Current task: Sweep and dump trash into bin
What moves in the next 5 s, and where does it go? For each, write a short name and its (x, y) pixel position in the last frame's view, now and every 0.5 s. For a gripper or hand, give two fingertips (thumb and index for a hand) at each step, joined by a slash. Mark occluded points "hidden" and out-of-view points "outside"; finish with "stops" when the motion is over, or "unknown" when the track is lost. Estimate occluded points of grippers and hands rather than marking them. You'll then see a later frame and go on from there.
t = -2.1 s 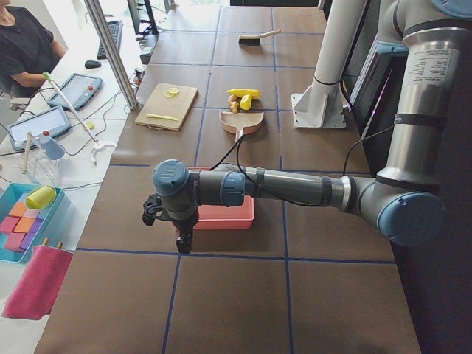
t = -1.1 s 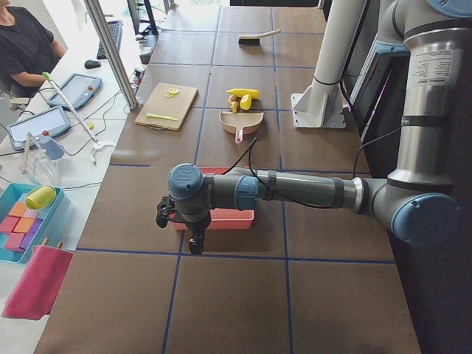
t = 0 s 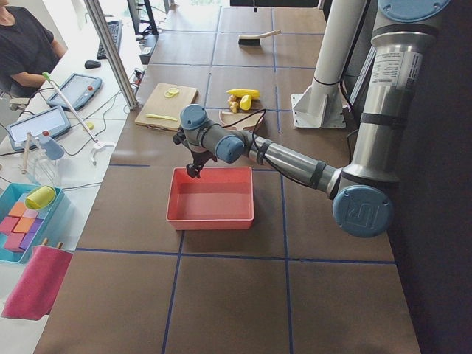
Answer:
hand brush with black bristles: (256, 38) (256, 38) (256, 38) (256, 38) (256, 38) (256, 38) (255, 40) (254, 42) (252, 48) (251, 58) (251, 66)
robot's left gripper: (200, 177)/(215, 162) (209, 150)/(226, 139) (216, 139)/(235, 132) (218, 137)/(237, 131) (220, 137)/(238, 131) (220, 136)/(238, 131) (224, 136)/(243, 131) (229, 134)/(248, 130) (229, 134)/(247, 132) (231, 136)/(249, 135) (233, 140)/(247, 139)
robot's right gripper: (256, 11)/(255, 5) (260, 13)/(260, 7) (262, 20)/(261, 14) (263, 26)/(263, 19) (267, 33)/(265, 26) (268, 39)/(267, 32) (269, 40)/(268, 35) (268, 41)/(268, 40) (264, 47)/(263, 45) (264, 57)/(263, 55) (264, 68)/(264, 66)

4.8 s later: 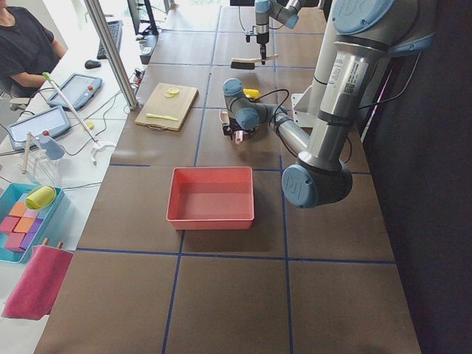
hand brush with black bristles: (251, 63) (251, 69) (253, 75) (256, 80) (258, 85) (256, 90) (254, 96) (250, 99) (245, 102) (243, 102) (242, 100)
yellow toy corn cob: (243, 93) (243, 93) (243, 93) (243, 93) (243, 93) hidden hidden hidden (231, 114) stops
human hand on the left: (49, 77)/(52, 80) (49, 77)/(52, 80) (49, 77)/(52, 80) (49, 77)/(52, 80) (49, 77)/(52, 80) (43, 70)/(46, 74) (36, 62)/(40, 66) outside outside outside outside
robot's left gripper: (233, 139)/(250, 137) (236, 140)/(243, 140) (235, 140)/(242, 140) (234, 140)/(240, 140) (234, 140)/(241, 140) (234, 140)/(241, 140) (232, 139)/(239, 139) (232, 138)/(239, 138) (232, 138)/(239, 138) (233, 138)/(239, 137) (235, 136)/(242, 135)
robot's right gripper: (264, 64)/(264, 62) (265, 71)/(265, 69) (269, 78)/(269, 76) (272, 82)/(271, 79) (271, 88)/(270, 86) (268, 95)/(268, 93) (266, 101)/(266, 98) (263, 105)/(263, 102) (258, 107)/(258, 105) stops

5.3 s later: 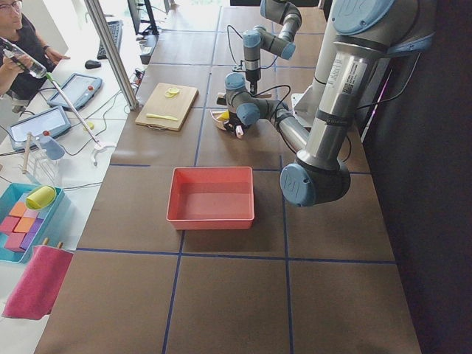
beige dustpan: (233, 120) (232, 117) (224, 121) (212, 131) (200, 140) (195, 160) (197, 182) (200, 195) (203, 207) (205, 211) (206, 213)
hand brush with black bristles: (241, 99) (240, 90) (239, 79) (239, 68) (238, 56) (239, 49) stops
yellow toy corn cob: (229, 114) (228, 111) (220, 114) (209, 123) (197, 131) (193, 149) (196, 170) (198, 184) (200, 197) (208, 193) (216, 188)
yellow toy potato: hidden hidden hidden hidden hidden hidden hidden hidden (223, 210) (230, 201) (238, 190)
tan toy ginger root: hidden (223, 114) (216, 120) (205, 130) (193, 140) (189, 159) (190, 181) (190, 193) (190, 205) (205, 210) (223, 214)
dark drinking bottle: (24, 60) (22, 48) hidden hidden hidden hidden hidden hidden (35, 53) (63, 45) (96, 36)
human hand on the left: (20, 58)/(29, 61) (16, 41)/(26, 46) outside outside outside outside outside outside (27, 41)/(40, 49) (58, 37)/(67, 42) (93, 31)/(99, 35)
human hand on the right: (58, 63)/(70, 58) (56, 64)/(64, 59) (55, 64)/(61, 60) (55, 64)/(61, 59) (55, 64)/(61, 59) (55, 63)/(61, 59) (51, 59)/(56, 54) (41, 47)/(42, 42) (31, 35)/(28, 30) outside outside
robot's left gripper: (236, 135)/(242, 134) (235, 133)/(241, 132) (233, 129)/(240, 128) (219, 129)/(226, 127) (206, 147)/(213, 145) (207, 183)/(215, 181) (209, 210)/(217, 208) (202, 230)/(212, 228) (198, 236)/(208, 237) (184, 225)/(194, 228) (182, 219)/(192, 222)
robot's right gripper: (255, 103)/(255, 100) (253, 96)/(254, 93) (253, 78)/(253, 75) (253, 64)/(254, 62) (251, 57)/(252, 55) (252, 52)/(253, 50) stops

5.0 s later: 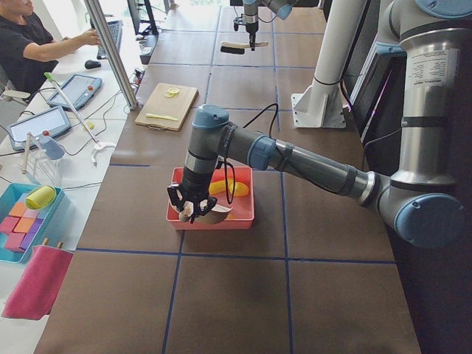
beige dustpan: (206, 213) (196, 183) (193, 155) (208, 132) (212, 127) (219, 125) (228, 123) (237, 121) (241, 123) (240, 126) (240, 127)
dark drinking bottle: (99, 35) (107, 36) (112, 37) hidden hidden hidden hidden hidden hidden hidden hidden
human hand on the left: (96, 31)/(101, 34) (103, 31)/(110, 33) (95, 38)/(103, 40) (55, 59)/(59, 62) (49, 72)/(53, 75) (48, 77)/(52, 80) stops
robot's left gripper: (182, 219)/(192, 222) (182, 209)/(192, 213) (181, 171)/(190, 172) (202, 147)/(210, 148) (210, 140)/(218, 140) (216, 138)/(223, 138) (226, 134)/(233, 134) (234, 134)/(241, 134) (237, 134)/(244, 134) (232, 133)/(243, 133) (227, 129)/(246, 130)

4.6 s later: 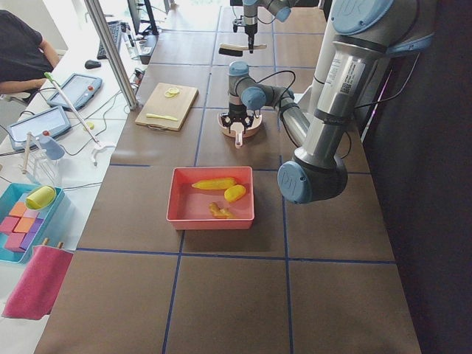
hand brush with black bristles: (239, 50) (242, 48) (243, 46) (243, 45) stops
robot's left gripper: (231, 133)/(244, 133) (225, 127)/(244, 128) (216, 134)/(236, 133) (211, 140)/(231, 139) (209, 141)/(229, 139) (209, 141)/(229, 139) (207, 142)/(227, 140) (201, 149)/(220, 144) (193, 172)/(211, 162) (186, 226)/(196, 203) (198, 250)/(200, 223)
robot's right gripper: (252, 53)/(252, 50) (254, 52)/(254, 49) (257, 47)/(256, 44) (255, 43)/(255, 40) (255, 42)/(255, 40) (255, 42)/(254, 38) (253, 41)/(252, 34) (248, 30)/(247, 23) (243, 17)/(242, 10) (240, 11)/(238, 3) (238, 7)/(237, 1)

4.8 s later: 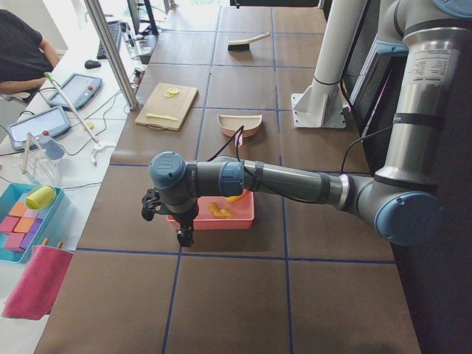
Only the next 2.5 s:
robot's left gripper: (191, 241)/(196, 215) (202, 252)/(204, 225) (203, 253)/(206, 227) (202, 254)/(206, 228) (206, 259)/(210, 233) (209, 262)/(214, 235)

